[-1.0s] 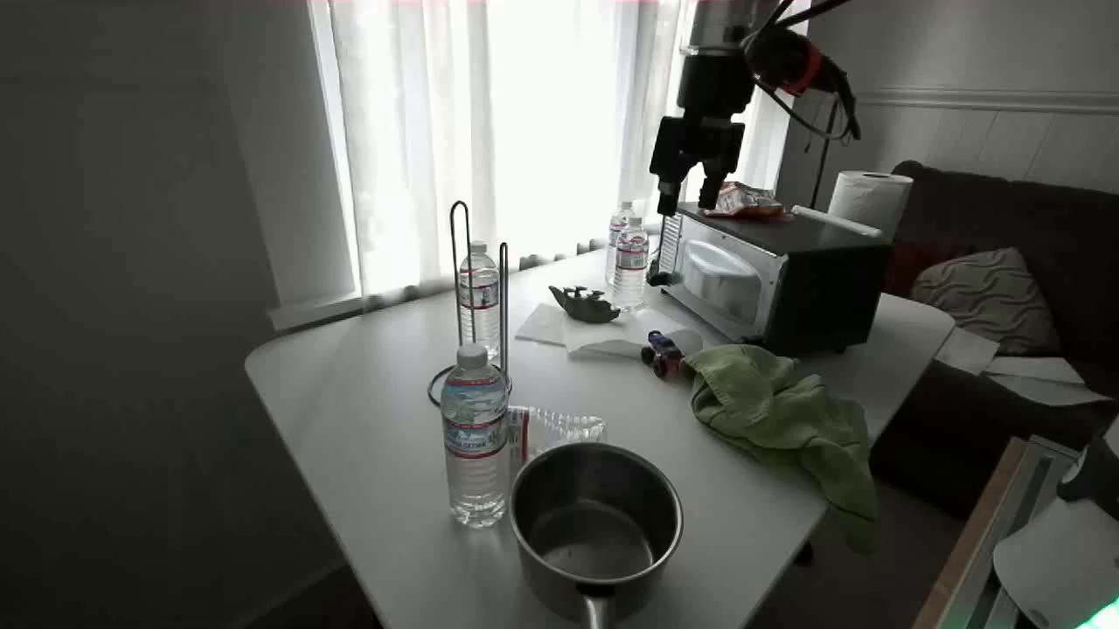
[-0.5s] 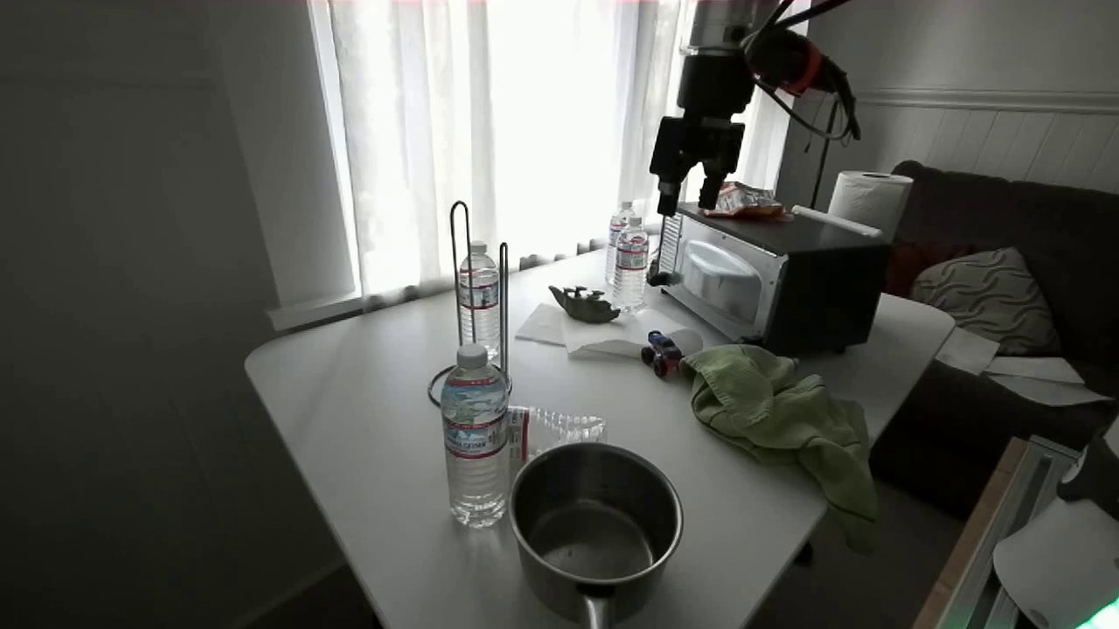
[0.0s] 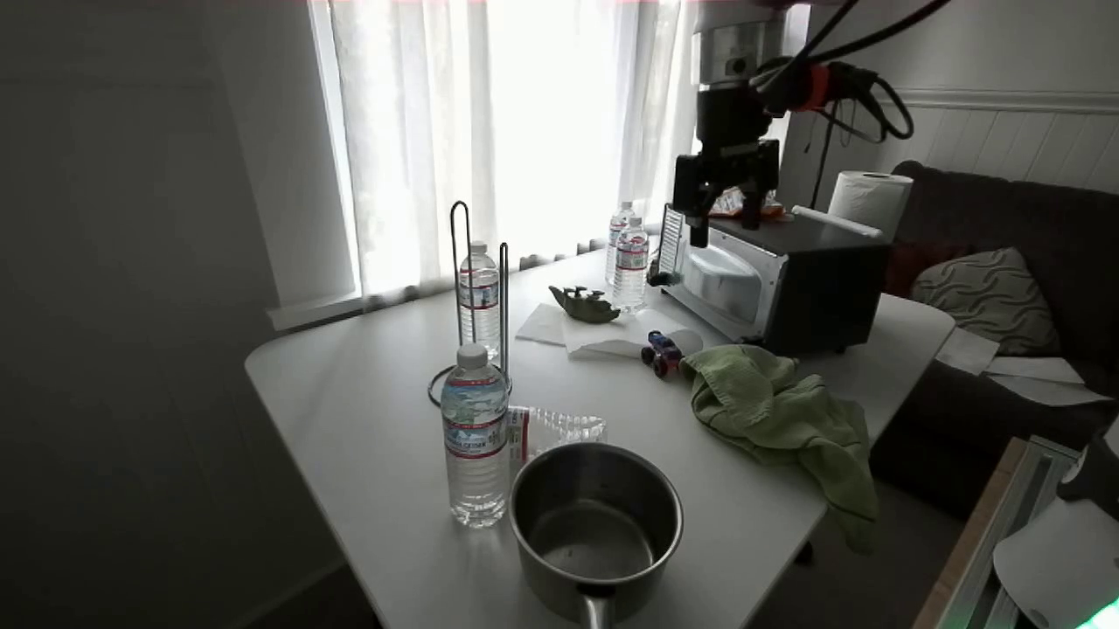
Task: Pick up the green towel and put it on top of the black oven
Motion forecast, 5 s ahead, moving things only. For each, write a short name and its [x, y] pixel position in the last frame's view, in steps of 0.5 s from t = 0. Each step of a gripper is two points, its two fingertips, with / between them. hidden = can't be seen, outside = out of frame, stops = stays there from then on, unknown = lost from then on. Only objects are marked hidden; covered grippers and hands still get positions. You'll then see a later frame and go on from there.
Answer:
green towel: [782, 419] [782, 419] [782, 420] [783, 422] [785, 425] [778, 404] [771, 383] [760, 349] [731, 257] [717, 252] [724, 204]
gripper: [750, 229]/[702, 246] [785, 283]/[732, 303] [762, 315]/[710, 330] [764, 356]/[711, 370] [767, 385]/[727, 396] [742, 380]/[731, 382] [737, 339]/[732, 340] [738, 246]/[734, 247] [767, 136]/[763, 136] [769, 138]/[765, 138] [768, 79]/[763, 79]

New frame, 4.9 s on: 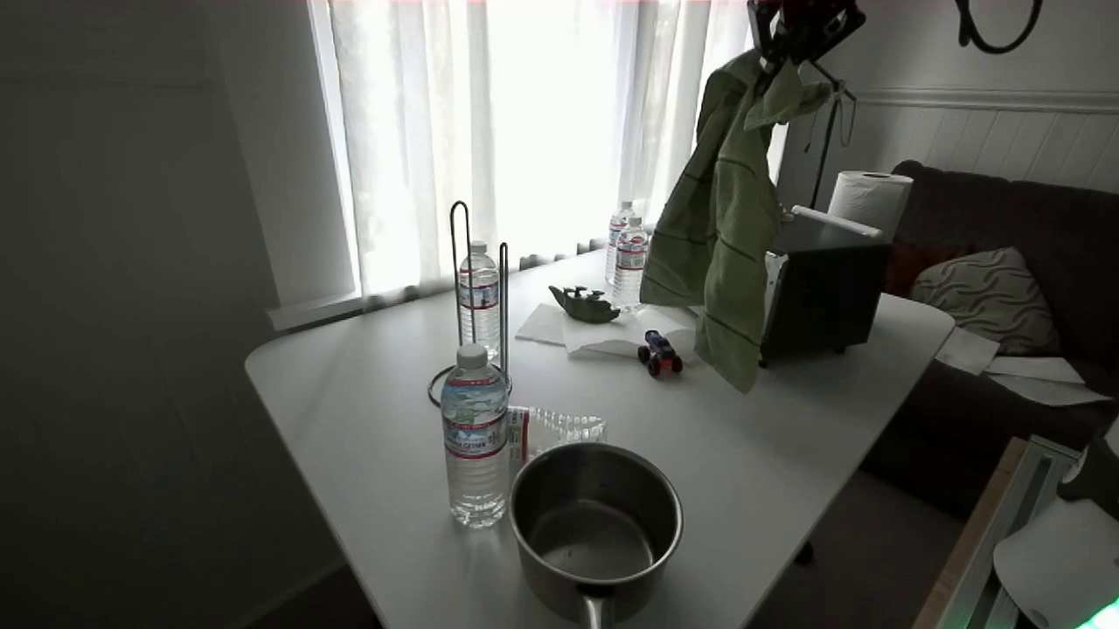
green towel: [722, 213] [734, 141] [754, 127] [778, 166] [792, 194] [782, 210] stops
gripper: [768, 92]/[763, 92] [784, 17]/[779, 16] [801, 15]/[796, 14] [820, 73]/[815, 73] [845, 127]/[840, 128] [831, 182]/[826, 184] [816, 212]/[811, 213] [819, 194]/[783, 204] [821, 130]/[762, 139] [809, 96]/[753, 97] [801, 90]/[748, 89]

